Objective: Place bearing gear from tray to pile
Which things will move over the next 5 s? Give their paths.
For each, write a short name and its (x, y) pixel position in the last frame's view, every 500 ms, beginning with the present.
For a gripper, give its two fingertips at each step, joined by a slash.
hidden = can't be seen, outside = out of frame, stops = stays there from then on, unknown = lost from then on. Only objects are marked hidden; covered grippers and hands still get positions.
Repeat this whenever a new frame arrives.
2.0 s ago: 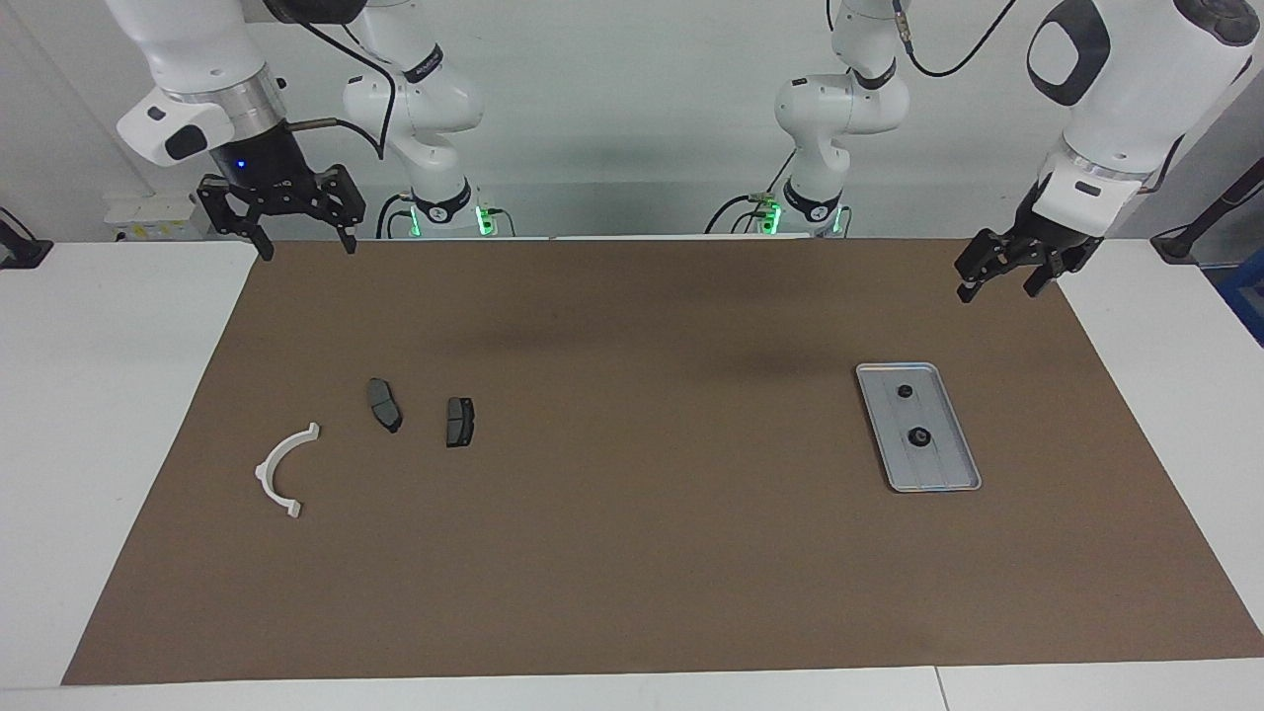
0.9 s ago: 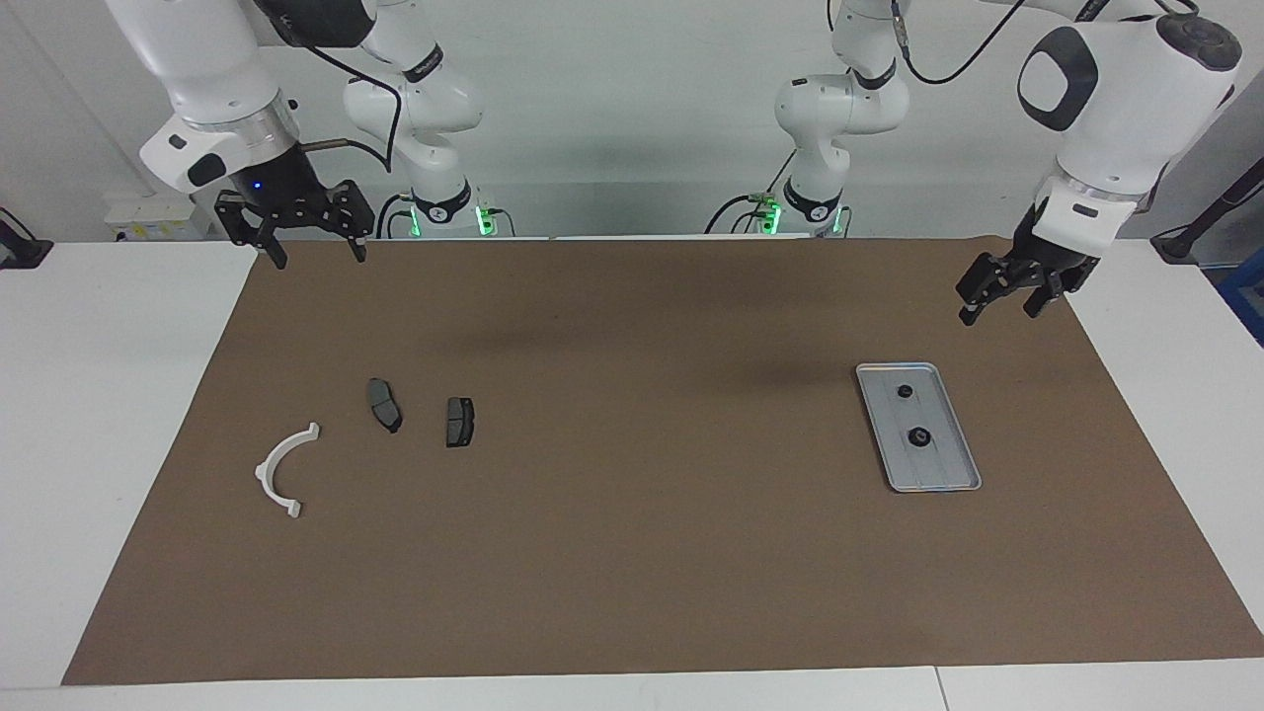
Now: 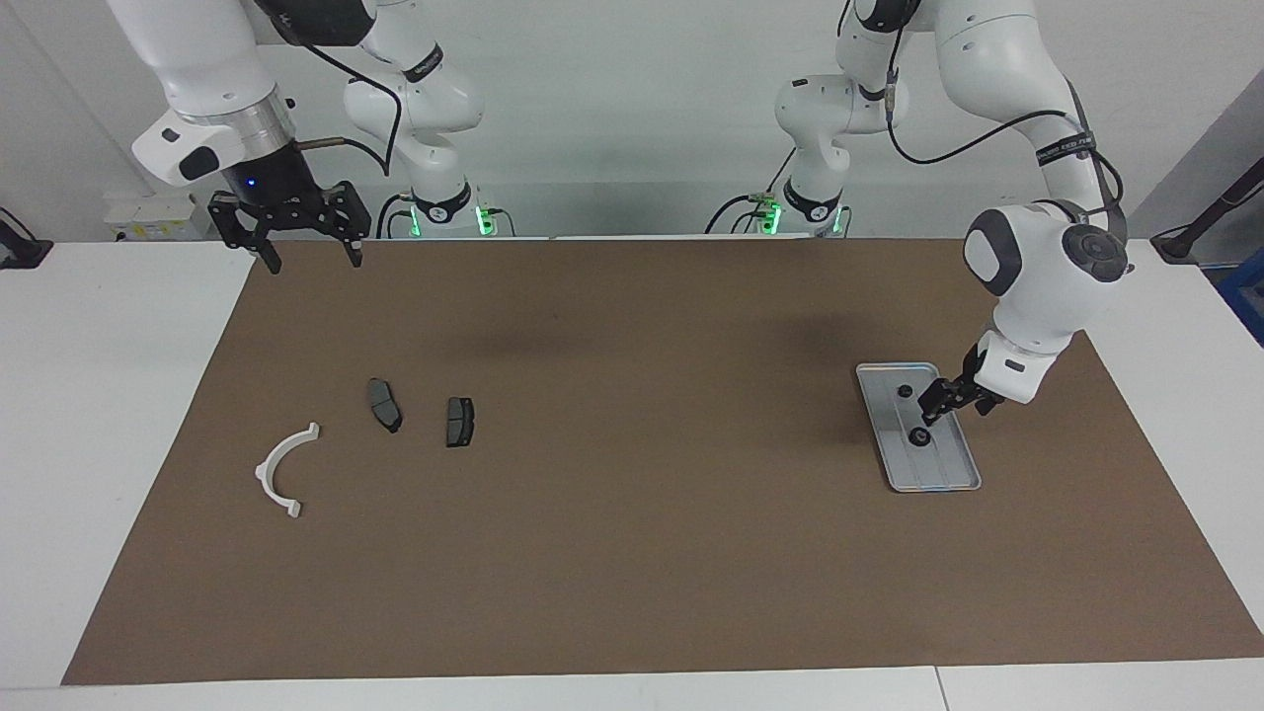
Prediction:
larger black bearing gear: (918, 436) (918, 436) (918, 436) (918, 436) (918, 436) (914, 436) (863, 429) (717, 415) (682, 426) stops
robot's left gripper: (931, 422)/(981, 411) (920, 440)/(959, 429) (913, 441)/(950, 431) (907, 442)/(939, 433) (909, 444)/(938, 436) (912, 444)/(929, 439) (874, 434)/(890, 425) (710, 418)/(726, 408) (675, 435)/(690, 425) stops
robot's right gripper: (279, 268)/(355, 262) (280, 269)/(355, 263) (283, 269)/(358, 262) (289, 271)/(363, 265) (326, 280)/(395, 280) (433, 315)/(494, 322) (510, 374)/(565, 386) (526, 388)/(579, 401) (474, 411)/(530, 421) stops

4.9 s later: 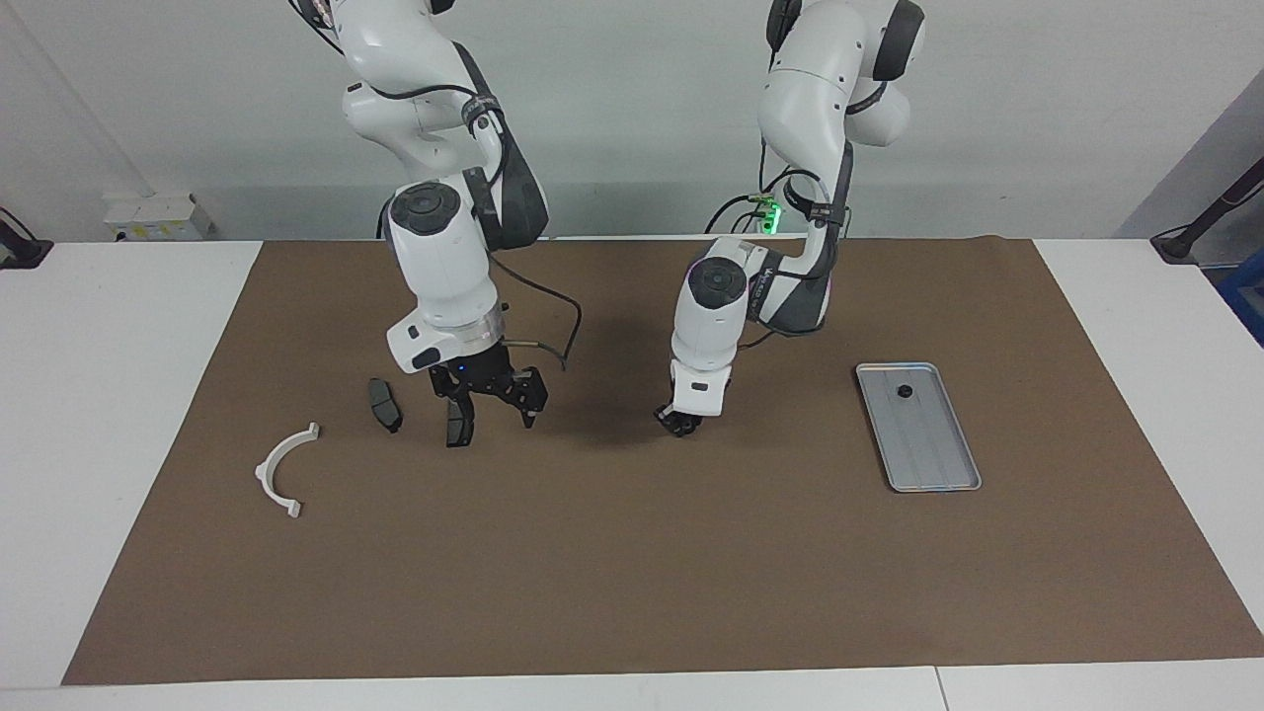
larger black bearing gear: (681, 427) (684, 425) (685, 425) (685, 425) (685, 425) (685, 425) (685, 425) (685, 425) (687, 425) (685, 427) (636, 426)
smaller black bearing gear: (905, 391) (905, 391) (905, 391) (905, 391) (905, 391) (905, 391) (905, 391) (905, 391) (905, 392) (905, 396) (881, 402)
robot's left gripper: (678, 435)/(693, 424) (697, 430)/(740, 404) (857, 393)/(906, 379) (905, 390)/(942, 384) (897, 392)/(928, 386) (897, 392)/(921, 387) (896, 393)/(921, 387) (895, 395)/(915, 391) (898, 395)/(909, 393) (902, 401)/(913, 398) (886, 406)/(897, 403)
robot's right gripper: (471, 415)/(528, 424) (484, 405)/(542, 414) (570, 367)/(627, 380) (642, 380)/(694, 401) (654, 413)/(702, 435) (657, 418)/(706, 439) (666, 411)/(714, 431) (668, 417)/(712, 436) (679, 424)/(702, 434) (681, 425)/(700, 433) (631, 422)/(652, 429)

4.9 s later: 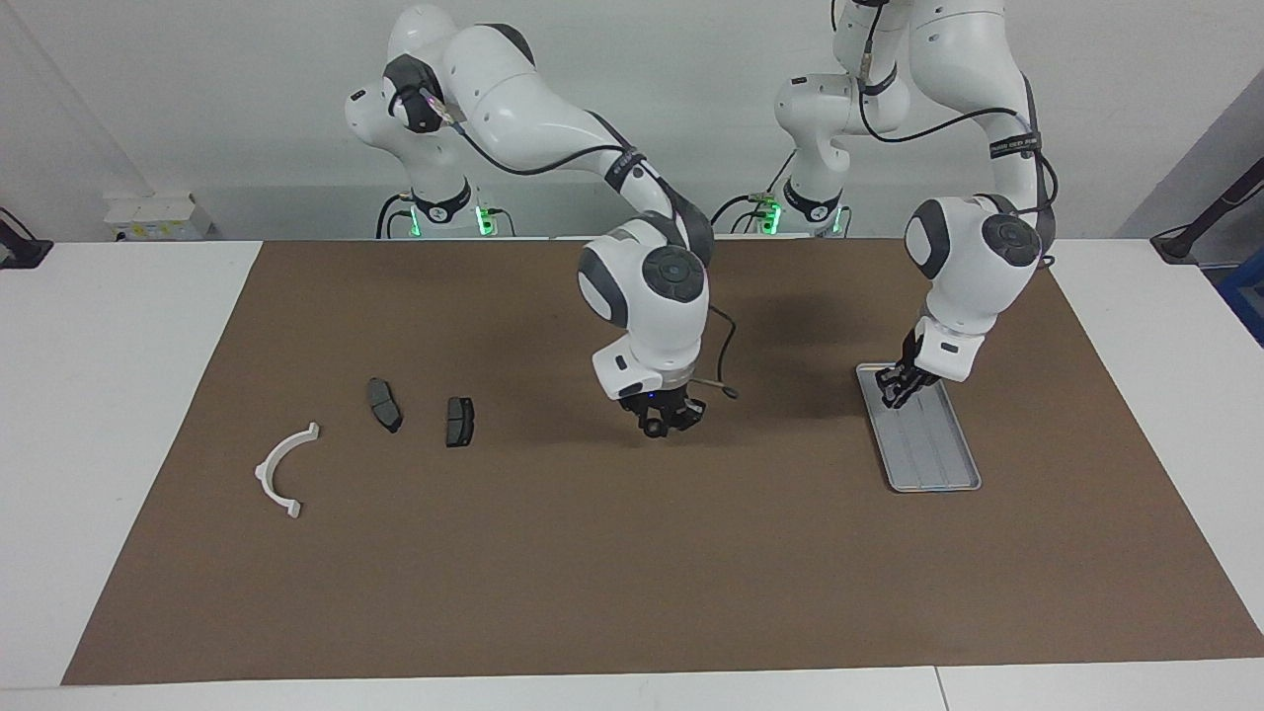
larger black bearing gear: (654, 427) (491, 425) (398, 480) (389, 505) (382, 519) stops
smaller black bearing gear: (893, 401) (780, 407) (696, 426) stops
robot's left gripper: (889, 405)/(900, 402) (780, 411)/(791, 406) (688, 430)/(699, 425) (692, 432)/(702, 426) (694, 436)/(727, 417) (853, 370)/(897, 342) (930, 303)/(978, 282) (936, 303)/(984, 283) (946, 302)/(996, 284) (950, 293)/(1001, 275) (954, 287)/(1006, 270)
robot's right gripper: (643, 425)/(662, 433) (483, 424)/(509, 424) (386, 480)/(412, 477) (378, 517)/(402, 513) (371, 524)/(394, 520) (369, 524)/(395, 520) (417, 470)/(480, 466) (576, 375)/(633, 389) (653, 365)/(705, 383) (671, 394)/(721, 412) (671, 406)/(720, 422)

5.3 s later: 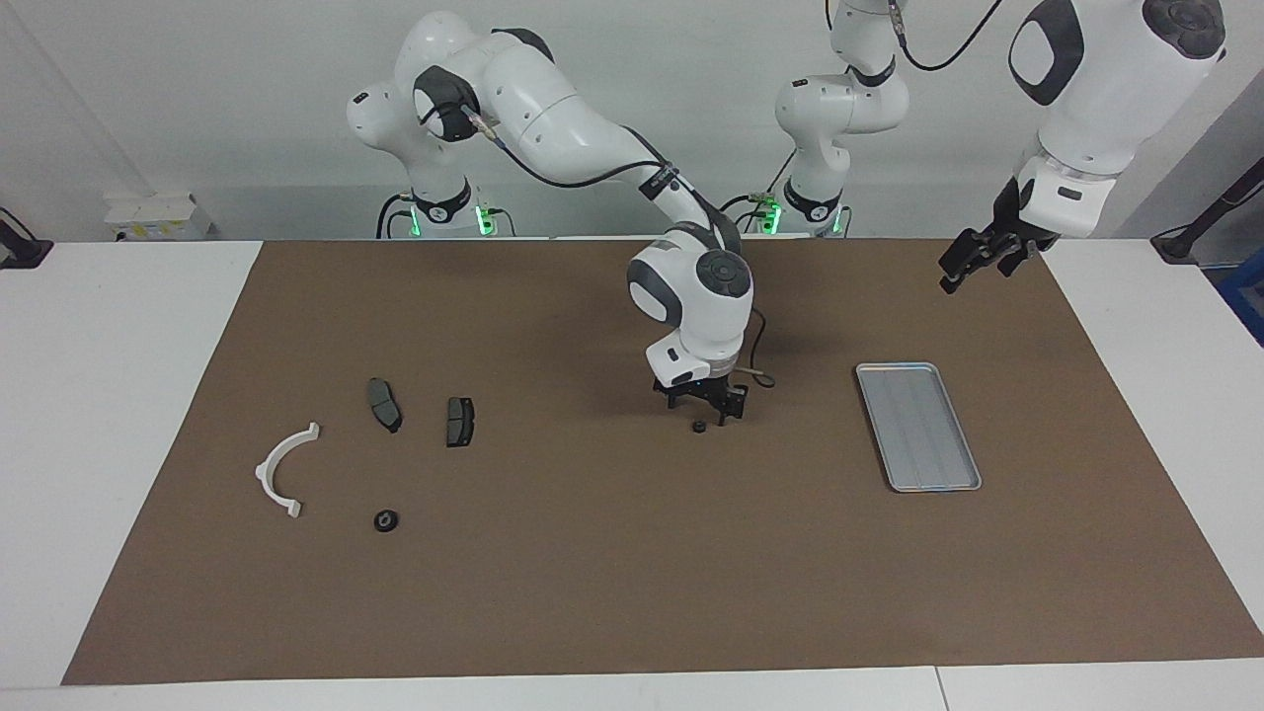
smaller black bearing gear: (697, 427) (697, 427) (698, 427) (676, 436) (583, 462) (486, 500) (453, 524) stops
robot's right gripper: (674, 408)/(720, 424) (672, 416)/(716, 431) (690, 426)/(708, 432) (690, 429)/(703, 434) (574, 460)/(590, 462) (467, 507)/(483, 506) (437, 532)/(453, 530) (436, 531)/(460, 528) (416, 528)/(477, 519) (385, 516)/(450, 507) (316, 398)/(390, 389)

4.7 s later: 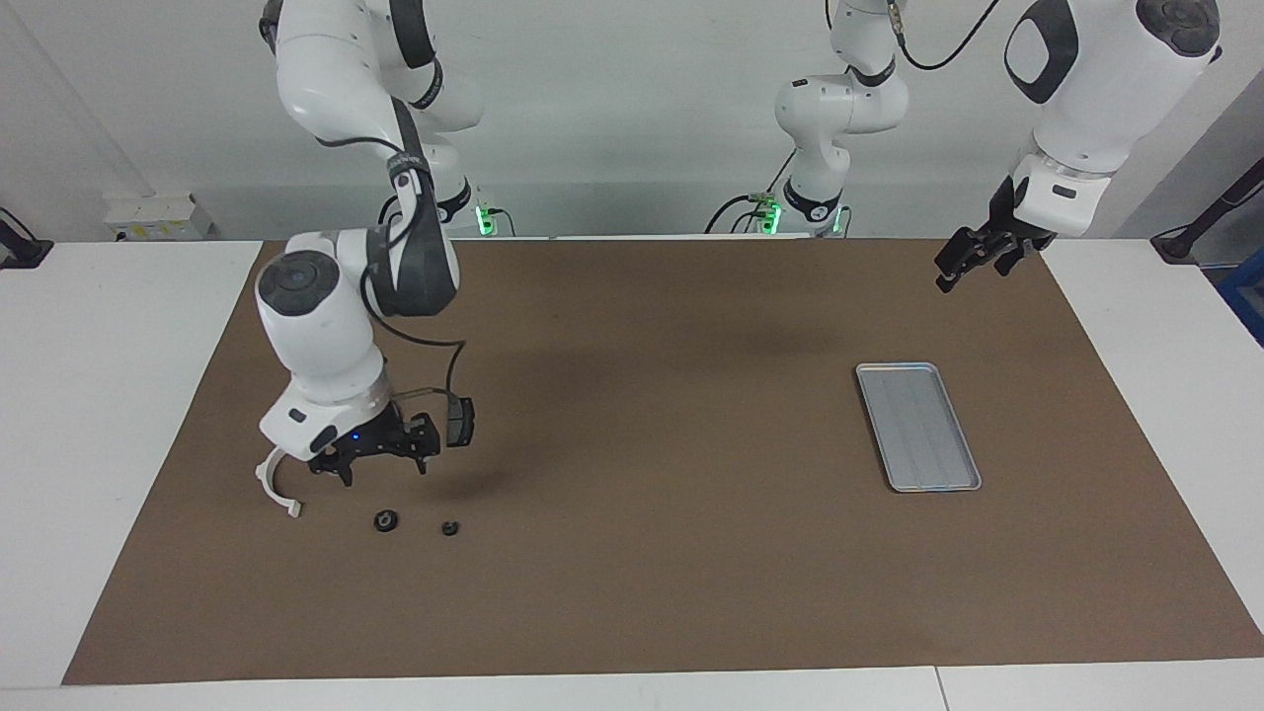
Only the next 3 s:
robot's right gripper: (349, 478)/(418, 467) (291, 320)/(368, 312) (262, 222)/(341, 218) (277, 248)/(352, 243) stops

